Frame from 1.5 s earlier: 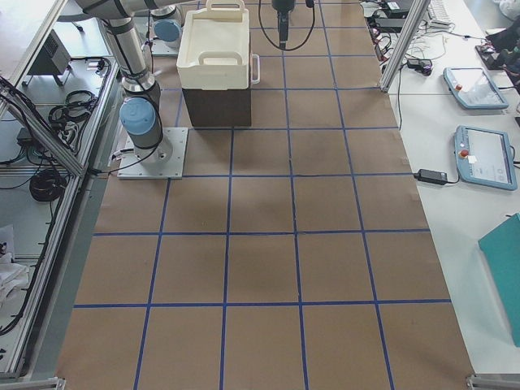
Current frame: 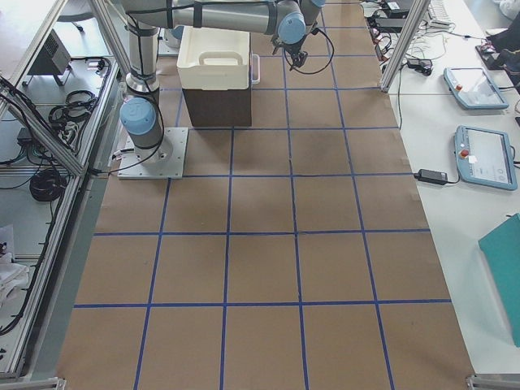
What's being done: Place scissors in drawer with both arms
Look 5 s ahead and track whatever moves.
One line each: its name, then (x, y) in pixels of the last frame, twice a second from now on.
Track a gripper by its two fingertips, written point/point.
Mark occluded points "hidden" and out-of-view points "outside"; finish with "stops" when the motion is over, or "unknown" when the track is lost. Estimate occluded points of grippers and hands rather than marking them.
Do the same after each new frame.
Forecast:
wooden drawer with white handle: (227, 73) (227, 73) (227, 73) (227, 73) (227, 73) (227, 73) (227, 73) (231, 72) (246, 72) (262, 73) (271, 74)
robot's left gripper: outside outside outside outside/(282, 1) (296, 7)/(281, 8) (294, 11)/(281, 11) (293, 13)/(282, 13) (290, 12)/(285, 13) (293, 9)/(287, 9) (298, 3)/(292, 4) outside
robot's right gripper: (275, 55)/(290, 70) (266, 66)/(284, 75) (262, 68)/(280, 73) (263, 71)/(276, 74) (261, 68)/(274, 72) (256, 68)/(269, 73) (253, 72)/(266, 77) (260, 76)/(269, 79) (276, 76)/(279, 76) (291, 76)/(293, 77) (297, 78)/(299, 78)

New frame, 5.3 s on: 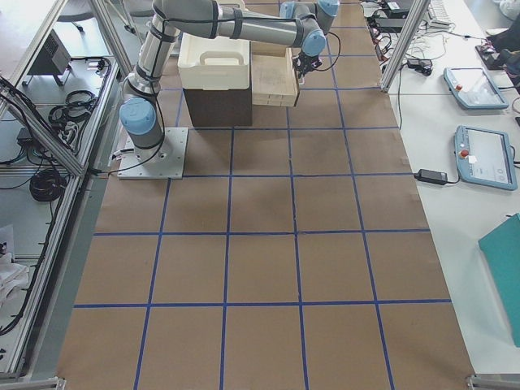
robot's left gripper: outside outside outside outside outside (288, 3)/(281, 3) (286, 28)/(279, 29) (281, 51)/(274, 52) (273, 63)/(266, 63) stops
robot's right gripper: (299, 78)/(301, 78) (301, 79)/(303, 79) (303, 69)/(309, 69) (306, 61)/(318, 63) (295, 60)/(311, 68) (286, 59)/(295, 74) (284, 58)/(284, 74) (284, 57)/(283, 73) (283, 54)/(281, 69) stops

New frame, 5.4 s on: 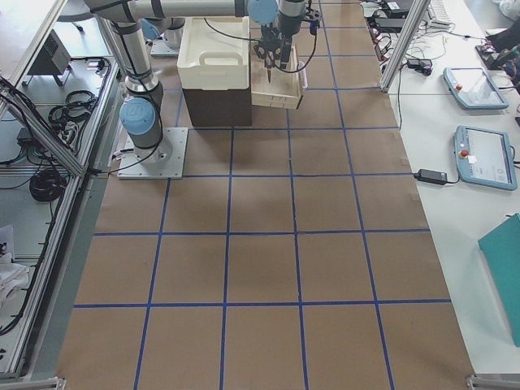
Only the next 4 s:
robot's left gripper: (273, 66)/(266, 66) (275, 69)/(268, 69) (279, 69)/(267, 69) (283, 52)/(266, 53) (286, 21)/(266, 25) outside/(259, 2) outside outside outside

